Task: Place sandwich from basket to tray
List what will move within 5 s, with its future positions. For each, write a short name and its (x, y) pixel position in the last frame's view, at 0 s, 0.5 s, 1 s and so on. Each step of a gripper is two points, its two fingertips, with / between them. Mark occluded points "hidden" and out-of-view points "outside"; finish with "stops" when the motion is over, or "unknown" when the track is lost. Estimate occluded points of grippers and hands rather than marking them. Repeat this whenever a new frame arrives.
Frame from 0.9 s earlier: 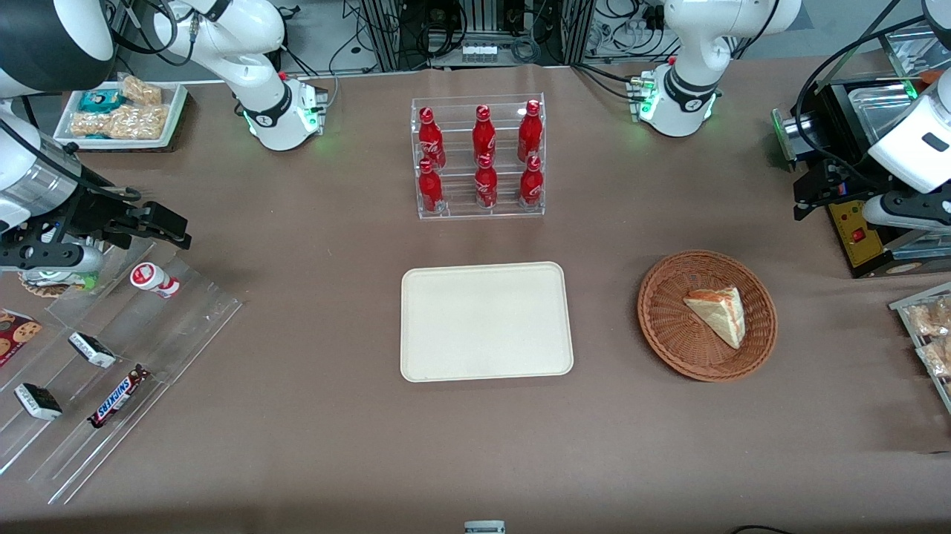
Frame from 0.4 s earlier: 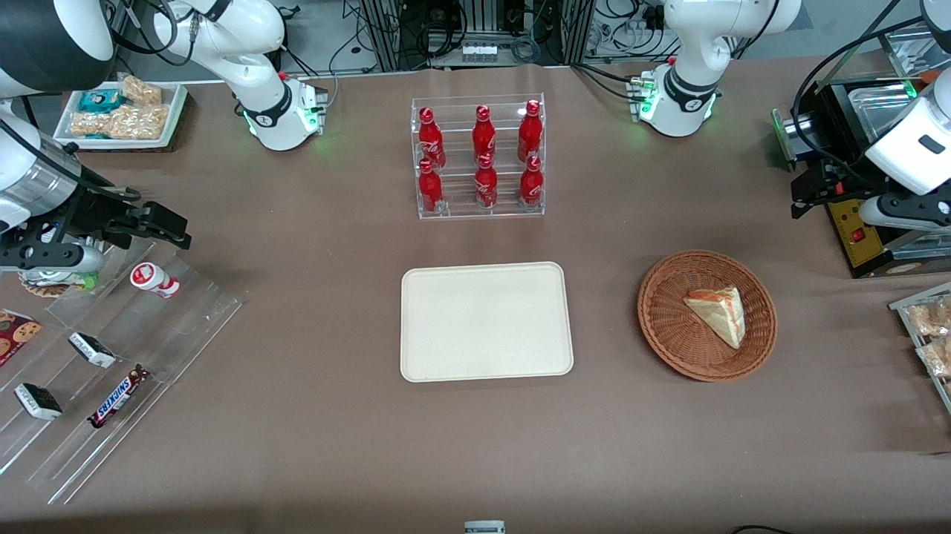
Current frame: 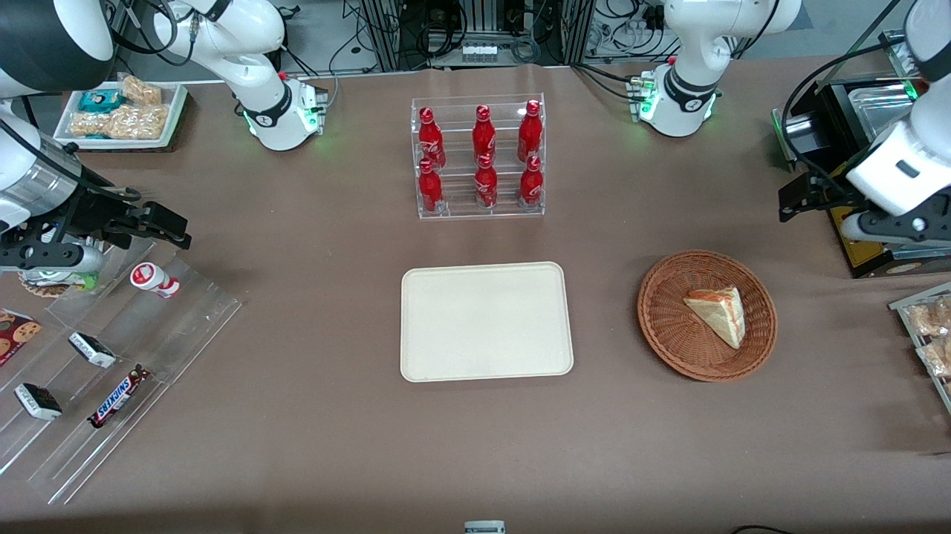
triangular sandwich: (718, 314) (718, 314) (718, 314) (718, 314) (716, 313) (691, 325) (576, 343) (524, 340) (494, 331) stops
gripper: (783, 217)/(846, 222) (740, 269)/(790, 272) (722, 296)/(762, 284) (717, 315)/(740, 287) (715, 312)/(726, 297) (699, 315)/(707, 308) (575, 327)/(581, 325) (494, 316)/(501, 315) (485, 313)/(493, 312) (473, 314)/(510, 308) (521, 288)/(571, 275)

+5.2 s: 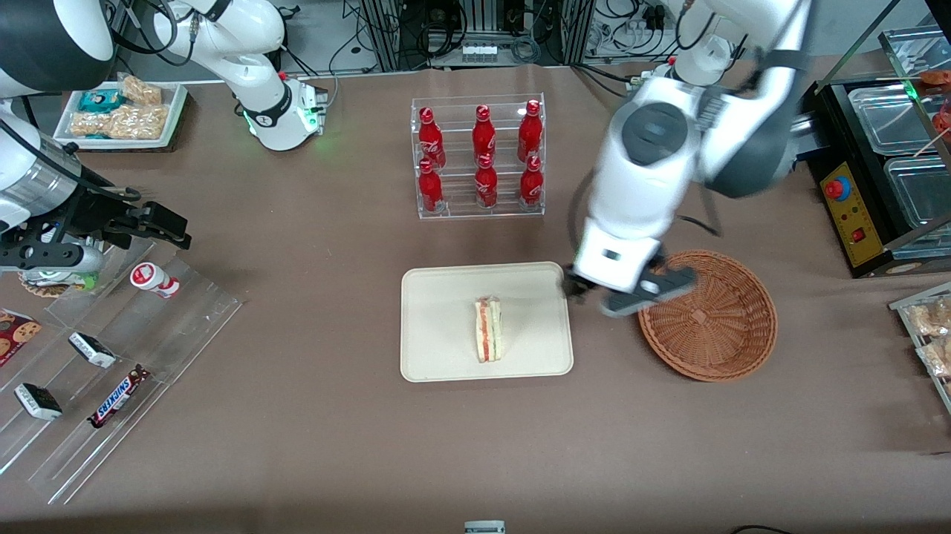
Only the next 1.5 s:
gripper: (582, 300)/(631, 282) (726, 293)/(781, 277) (799, 245)/(858, 236) (810, 219)/(876, 221)

